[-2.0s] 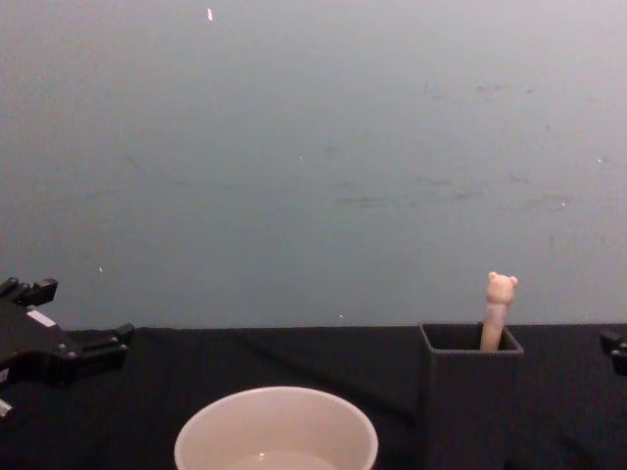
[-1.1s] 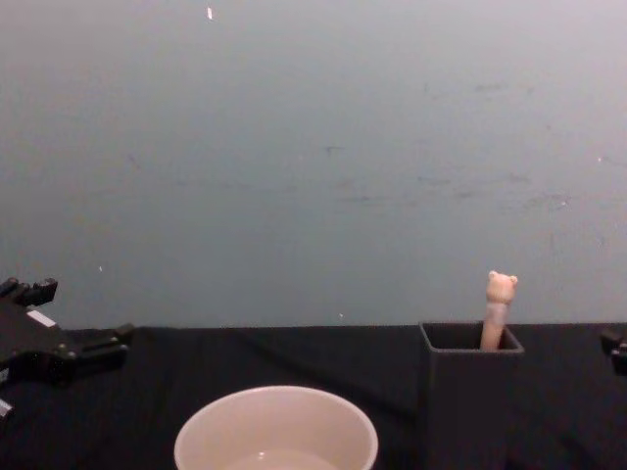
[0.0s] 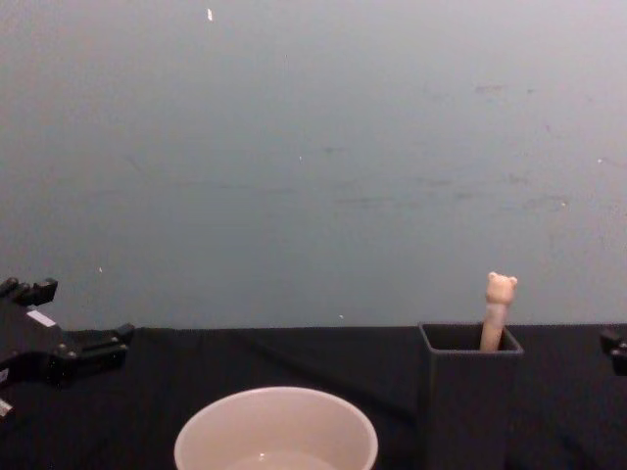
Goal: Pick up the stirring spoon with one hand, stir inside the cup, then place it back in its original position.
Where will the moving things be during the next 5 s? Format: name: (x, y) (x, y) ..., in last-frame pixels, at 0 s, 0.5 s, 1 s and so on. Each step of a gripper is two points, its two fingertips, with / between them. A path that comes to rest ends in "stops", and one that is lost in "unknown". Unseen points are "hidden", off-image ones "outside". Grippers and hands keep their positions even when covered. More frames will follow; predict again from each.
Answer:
spoon with bear-shaped handle: (487, 368) (487, 368) (487, 368) (487, 368) (487, 368) (487, 368) (487, 368) (485, 368) (484, 361) (487, 286) (485, 215)
robot's right gripper: (612, 341)/outside (609, 336)/outside (572, 303)/outside (518, 318)/(567, 293) (472, 316)/(519, 291) (464, 316)/(511, 292) (471, 311)/(504, 294) (485, 306)/(497, 300) (485, 298)/(495, 292) (492, 217)/(503, 212) (499, 136)/(509, 132)

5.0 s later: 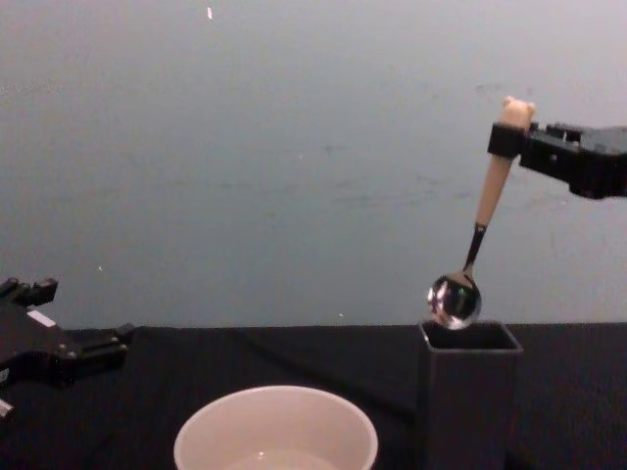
spoon with bear-shaped handle: (485, 215) (432, 204) (343, 264) (304, 339) (288, 368) (298, 375) (322, 381) (300, 400) (297, 383) (308, 378) (312, 401)
robot's right gripper: (499, 136)/(509, 132) (445, 126)/(455, 122) (349, 183)/(359, 177) (299, 271)/(309, 261) (283, 297)/(293, 286) (294, 305)/(304, 294) (329, 311)/(339, 300) (284, 337)/(295, 325) (262, 313)/(274, 303) (303, 308)/(314, 298) (322, 326)/(333, 315)

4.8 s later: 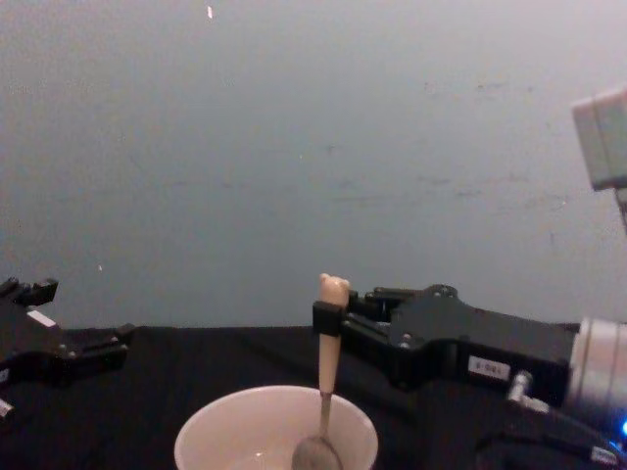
spoon with bear-shaped handle: (327, 385) (289, 425) (265, 394) (307, 386) (298, 407) (277, 434) (286, 395) (309, 378) (312, 375) (306, 371) (300, 367)
robot's right gripper: (323, 315)/(334, 305) (285, 353)/(296, 340) (256, 322)/(268, 311) (301, 314)/(312, 303) (324, 340)/(335, 328) (275, 362)/(287, 349) (271, 312)/(284, 302) (305, 310)/(316, 300) (323, 332)/(334, 320) (275, 343)/(287, 331) (288, 299)/(300, 290)

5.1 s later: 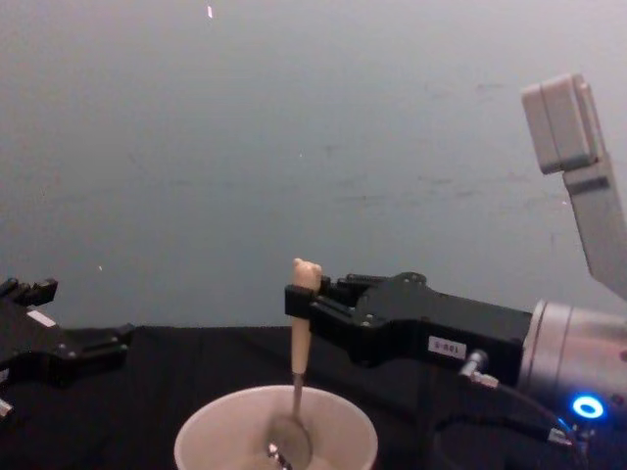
spoon with bear-shaped handle: (299, 366) (333, 300) (367, 233) (413, 194) (477, 196) (498, 219) (487, 255) (471, 307) (458, 362) (458, 368) (462, 372)
robot's right gripper: (294, 298)/(306, 289) (307, 291)/(319, 282) (349, 188)/(361, 180) (434, 93)/(445, 87) (508, 98)/(518, 92) (511, 152)/(521, 145) (498, 169)/(508, 162) (472, 248)/(482, 241) (458, 301)/(468, 295) (458, 313)/(468, 306) (449, 315)/(471, 302)

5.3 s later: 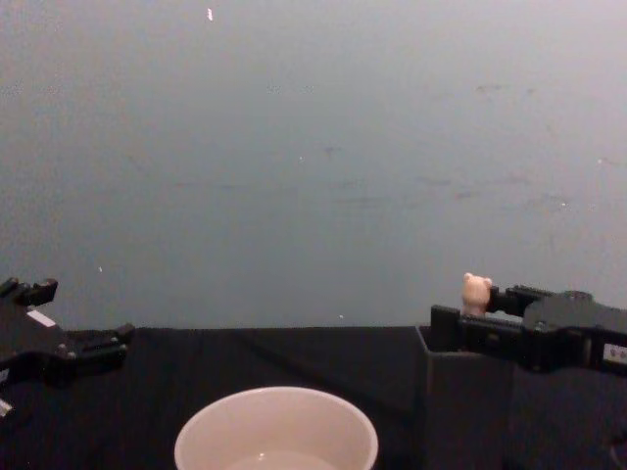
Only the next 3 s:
robot's right gripper: (441, 319)/(476, 297) (447, 262)/(499, 236) (532, 232)/(601, 215) (527, 336)/(598, 313) (529, 330)/(600, 307) stops

